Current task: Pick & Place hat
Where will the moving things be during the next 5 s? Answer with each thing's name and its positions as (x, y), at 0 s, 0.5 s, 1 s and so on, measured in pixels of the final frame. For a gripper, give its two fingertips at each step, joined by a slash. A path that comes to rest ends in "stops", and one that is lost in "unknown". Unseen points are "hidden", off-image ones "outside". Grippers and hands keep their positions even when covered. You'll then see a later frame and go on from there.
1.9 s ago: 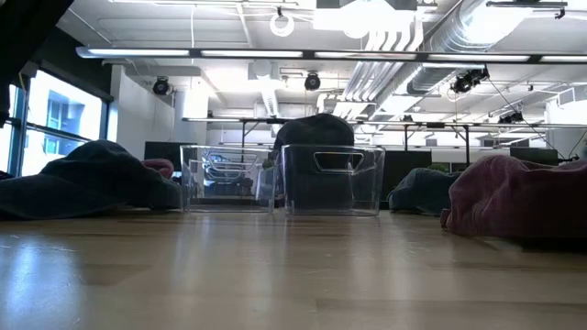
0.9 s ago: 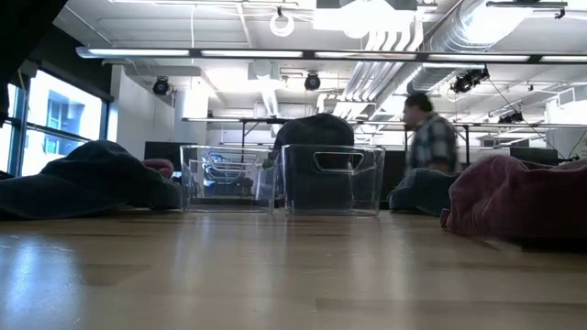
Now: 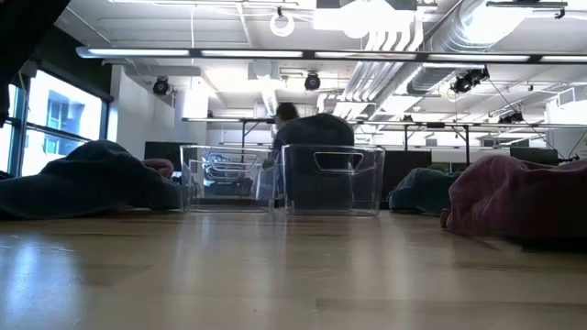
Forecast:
red baseball cap: hidden hidden hidden hidden hidden hidden (352, 31) (303, 72) (254, 112) (234, 146) (232, 158)
robot's left gripper: outside outside outside outside outside outside outside (289, 34)/(289, 34) (254, 75)/(254, 75) (260, 110)/(260, 110) (256, 119)/(256, 119)
robot's right gripper: outside outside outside outside outside outside outside outside outside/(354, 6) outside/(366, 4) outside/(369, 13)

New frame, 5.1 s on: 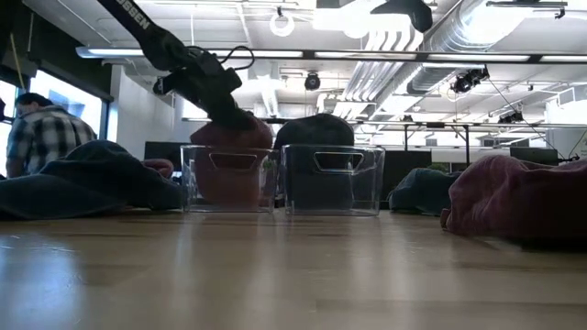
robot's left gripper: (255, 124)/(255, 124) (252, 133)/(249, 131) (244, 126)/(242, 118) (241, 125)/(237, 118) (240, 128)/(236, 122) (235, 121)/(232, 117) (235, 79)/(235, 71) (298, 16)/outside (331, 16)/outside (332, 17)/outside (330, 19)/outside
robot's right gripper: outside/(369, 14) outside/(371, 18) (367, 4)/(373, 23) (369, 4)/(375, 24) (369, 3)/(375, 23) (369, 3)/(375, 23) (376, 19)/(383, 36) (391, 85)/(397, 99) (437, 163)/(439, 168) (443, 188)/(443, 190) (443, 187)/(443, 187)

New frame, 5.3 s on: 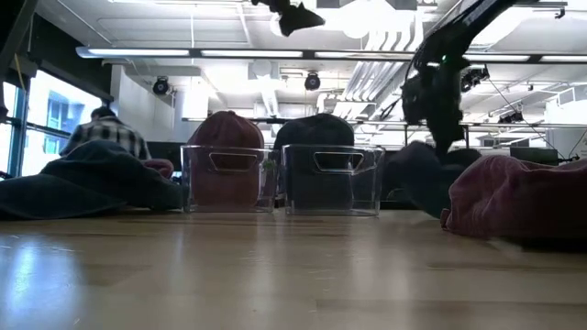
dark blue baseball cap: (432, 176) (437, 114) (399, 46) (397, 29) (387, 12) (380, 12) (386, 12) (378, 12) (369, 11) (366, 7) (364, 2)
robot's left gripper: (326, 20)/outside (352, 6)/outside outside outside outside outside outside outside outside outside outside
robot's right gripper: (443, 153)/(443, 153) (434, 58)/(435, 59) outside outside outside (428, 4)/(417, 32) outside outside outside/(425, 12) outside outside

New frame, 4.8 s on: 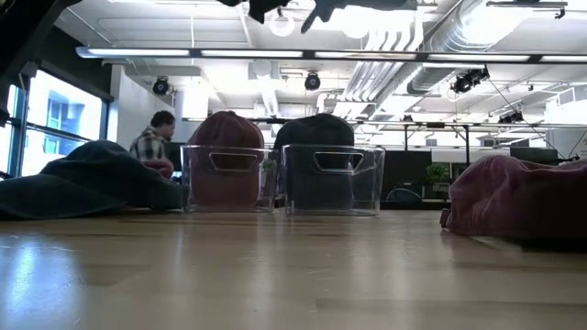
dark blue baseball cap: (360, 2) (367, 3) (364, 3) (366, 2) (364, 2) (361, 2) (361, 4) (359, 6) (354, 5) (351, 4) (347, 2)
robot's right gripper: outside outside outside outside outside outside outside (420, 25)/(416, 54) outside/(386, 12) outside outside

